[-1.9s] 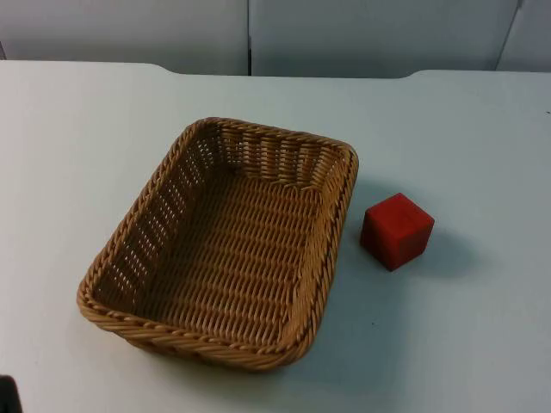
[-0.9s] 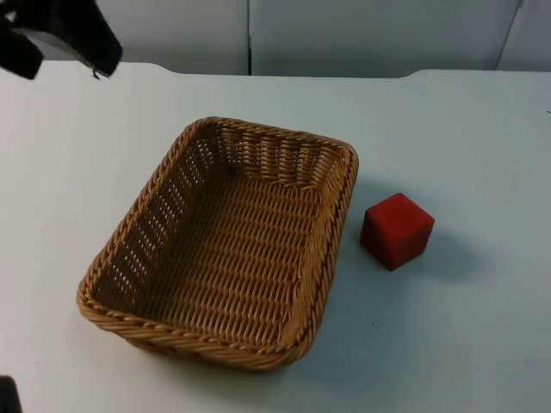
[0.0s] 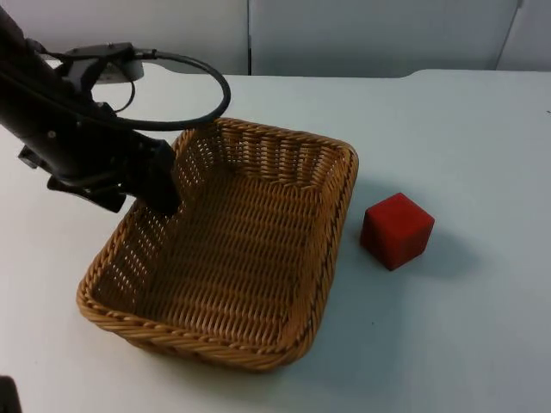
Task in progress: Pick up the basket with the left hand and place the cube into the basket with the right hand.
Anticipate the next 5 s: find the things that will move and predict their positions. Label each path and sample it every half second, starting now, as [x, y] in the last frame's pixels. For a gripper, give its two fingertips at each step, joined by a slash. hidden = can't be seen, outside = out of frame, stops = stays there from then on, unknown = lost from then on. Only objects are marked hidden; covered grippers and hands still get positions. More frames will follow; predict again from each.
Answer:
brown wicker basket: [221, 244] [216, 240] [217, 173] [203, 156] [204, 165] stops
left gripper: [116, 210]/[170, 213] [138, 196]/[155, 202] [138, 122]/[157, 128] [123, 106]/[143, 112] [124, 113]/[144, 119] stops
right gripper: outside outside outside outside outside outside outside outside outside [517, 161]/[549, 161] [427, 199]/[469, 199]

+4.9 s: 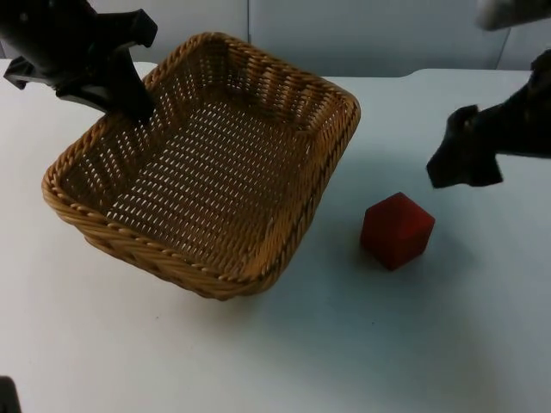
brown wicker basket: [204, 168] [204, 168] [204, 168] [204, 168] [204, 167] [203, 166] [202, 165] [195, 151] [206, 138] [223, 138] [240, 187]
red cube: [397, 231] [397, 231] [397, 220] [396, 208] [339, 158] [267, 100] [252, 165] [238, 181] [251, 169] [269, 165] [282, 205]
left gripper: [125, 115]/[145, 121] [125, 115]/[145, 121] [125, 115]/[145, 121] [125, 115]/[145, 121] [125, 115]/[145, 121] [125, 115]/[145, 121] [123, 112]/[143, 118] [117, 101]/[136, 106] [125, 93]/[144, 98] [138, 99]/[159, 102] [154, 152]/[189, 147]
right gripper: [434, 183]/[479, 183] [399, 262]/[432, 264] [391, 246]/[425, 249] [383, 230]/[418, 233] [324, 176]/[360, 178] [253, 112]/[288, 113] [221, 160]/[254, 156] outside outside outside outside

